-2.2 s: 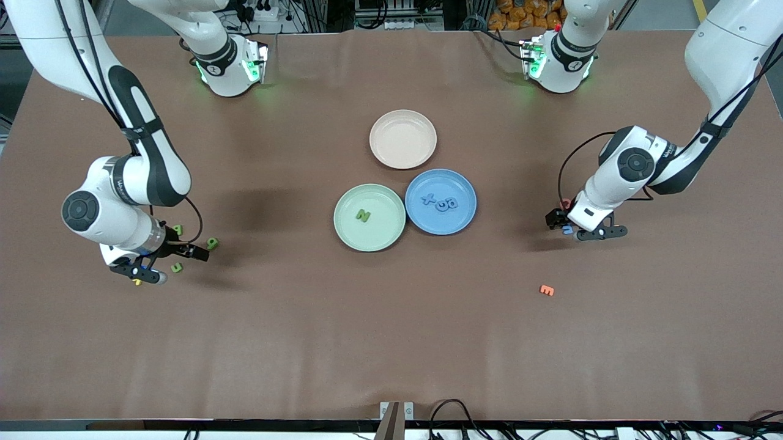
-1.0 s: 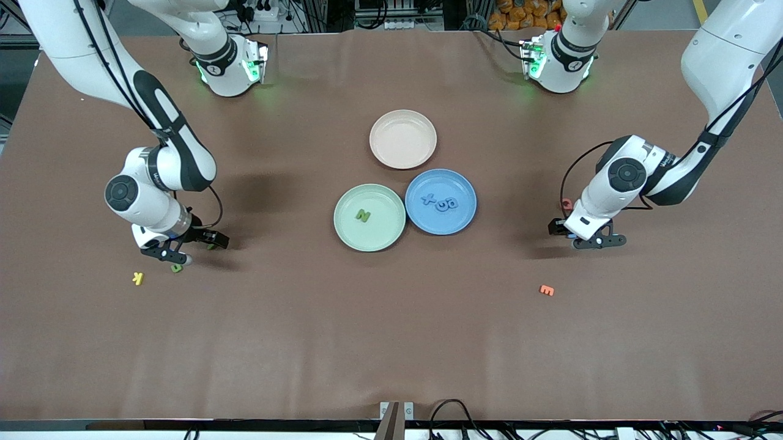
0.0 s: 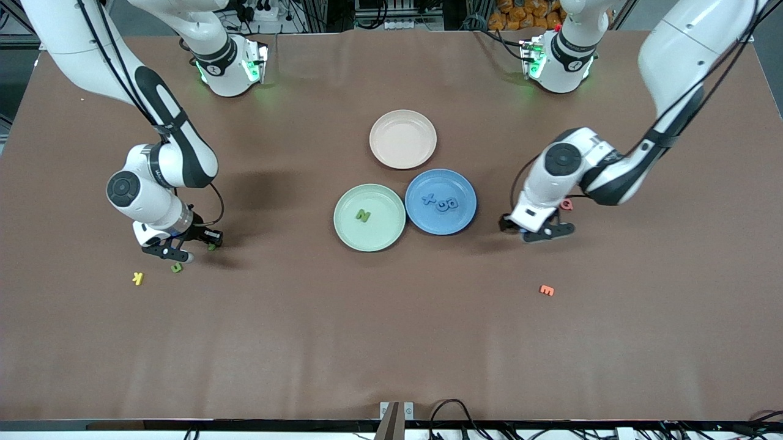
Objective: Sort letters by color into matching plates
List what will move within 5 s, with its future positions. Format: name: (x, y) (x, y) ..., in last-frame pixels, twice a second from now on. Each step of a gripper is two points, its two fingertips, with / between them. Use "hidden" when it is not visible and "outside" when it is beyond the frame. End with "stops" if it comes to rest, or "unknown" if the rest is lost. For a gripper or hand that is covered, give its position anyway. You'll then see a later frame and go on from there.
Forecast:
green letter D: (212, 243) (212, 243) (221, 244) (261, 232) (303, 220) (344, 212) (351, 213) stops
robot's left gripper: (515, 229)/(526, 227) (470, 214)/(482, 211) (444, 196)/(455, 193) (432, 193)/(450, 188) (440, 220)/(470, 208) (466, 246)/(497, 231) (493, 250)/(525, 237) (514, 248)/(549, 239) (547, 238)/(585, 233) (581, 213)/(623, 210) (630, 188)/(678, 184)
robot's right gripper: (210, 241)/(219, 243) (206, 240)/(216, 243) (217, 241)/(227, 242) (255, 234)/(265, 235) (300, 217)/(310, 219) (338, 209)/(348, 211) (352, 208)/(362, 211) (340, 207)/(367, 215) (282, 240)/(312, 249) (218, 260)/(248, 268) (168, 259)/(198, 267)

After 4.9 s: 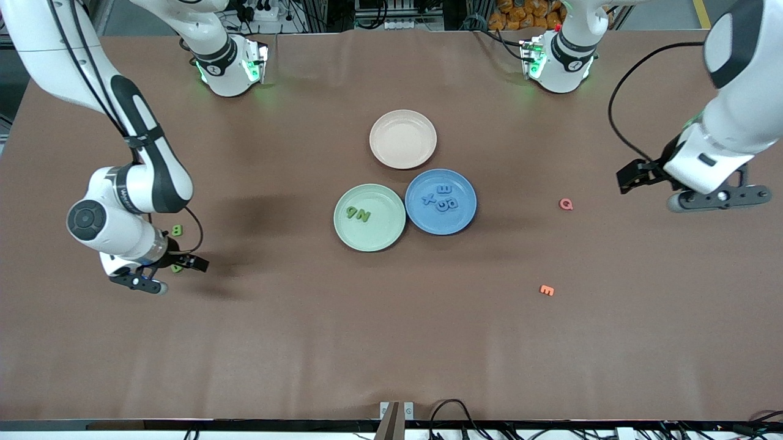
robot's left gripper: (624, 190)/(671, 186) (649, 176)/(700, 174) (660, 163)/(714, 162) (656, 172)/(707, 170) (663, 182)/(712, 180) stops
robot's right gripper: (174, 260)/(203, 268) (160, 260)/(190, 268) (159, 264)/(188, 272) (162, 266)/(190, 274) (162, 267)/(186, 273) (168, 269)/(182, 273) (170, 269)/(181, 272) (172, 270)/(182, 273) (179, 274)/(189, 276) (196, 273)/(208, 274) (237, 265)/(249, 267)

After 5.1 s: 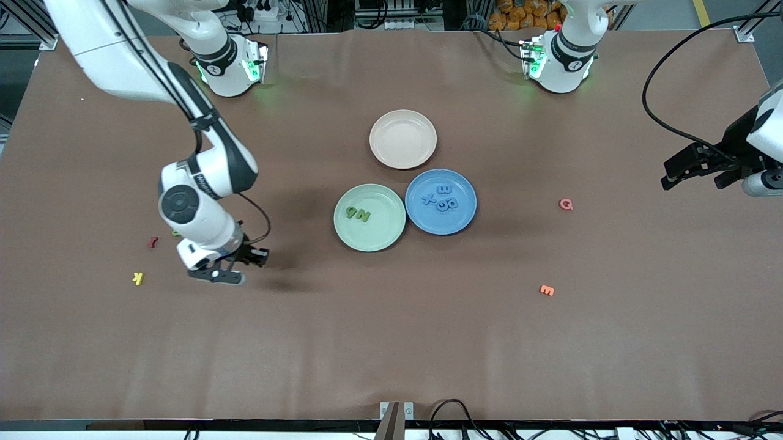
robot's left gripper: (665, 187)/(714, 185) (664, 189)/(713, 188) (653, 188)/(703, 188) (650, 185)/(701, 186) (666, 187)/(716, 186) (655, 180)/(709, 181) (669, 168)/(723, 168) (670, 169)/(725, 170) stops
robot's right gripper: (249, 262)/(261, 264) (305, 243)/(316, 244) (343, 220)/(355, 222) (349, 215)/(363, 218) (338, 216)/(369, 222) (316, 226)/(347, 232) (259, 238)/(292, 243) (209, 252)/(242, 256) (181, 246)/(214, 243) (156, 240)/(188, 233) (150, 238)/(182, 232)

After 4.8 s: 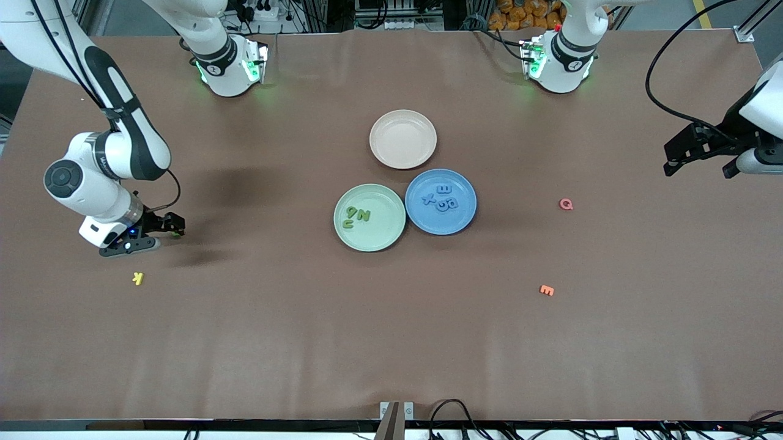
green letter B: (177, 230) (177, 230) (177, 230) (177, 230) (177, 230) (175, 232) (175, 235) (199, 237) (224, 240) (250, 241) (304, 225)
robot's right gripper: (148, 239)/(181, 232) (160, 236)/(191, 229) (163, 231)/(193, 225) (166, 230)/(193, 224) (171, 230)/(187, 227) (173, 231)/(182, 229) (168, 236)/(177, 234) (172, 241)/(181, 240) (205, 245)/(214, 244) (244, 242)/(253, 242) (301, 225)/(311, 226)

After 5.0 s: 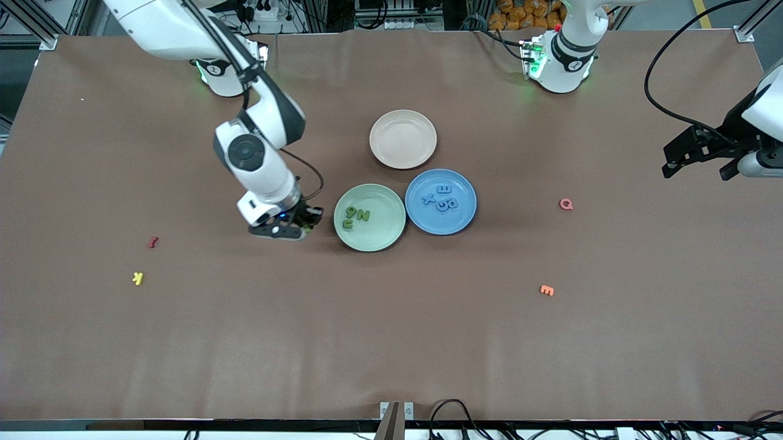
green letter B: (306, 225) (352, 210) (357, 211) (354, 218) stops
robot's right gripper: (303, 224)/(312, 225) (349, 203)/(358, 205) (354, 205)/(365, 208) (335, 209)/(365, 216) (297, 235)/(329, 241) (241, 251)/(274, 255) (187, 255)/(222, 258) (157, 255)/(193, 257) (136, 249)/(174, 252) (115, 237)/(153, 240) (96, 211)/(137, 215)

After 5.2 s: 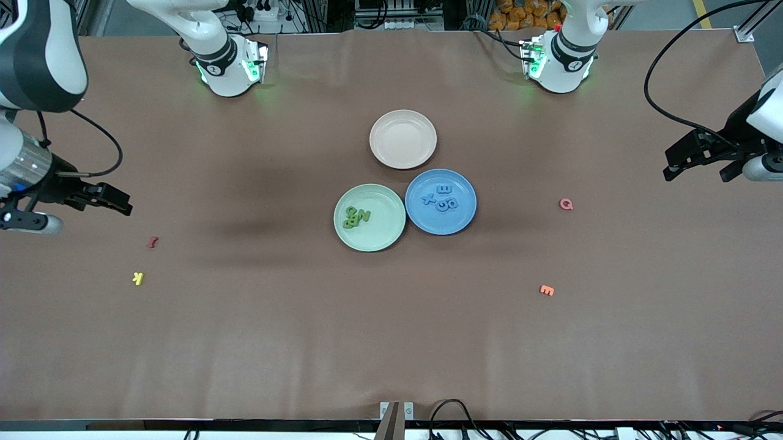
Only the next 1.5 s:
robot's right gripper: (87, 207)/(129, 211) (53, 191)/(100, 196) (9, 158)/(61, 163) (2, 156)/(55, 162)

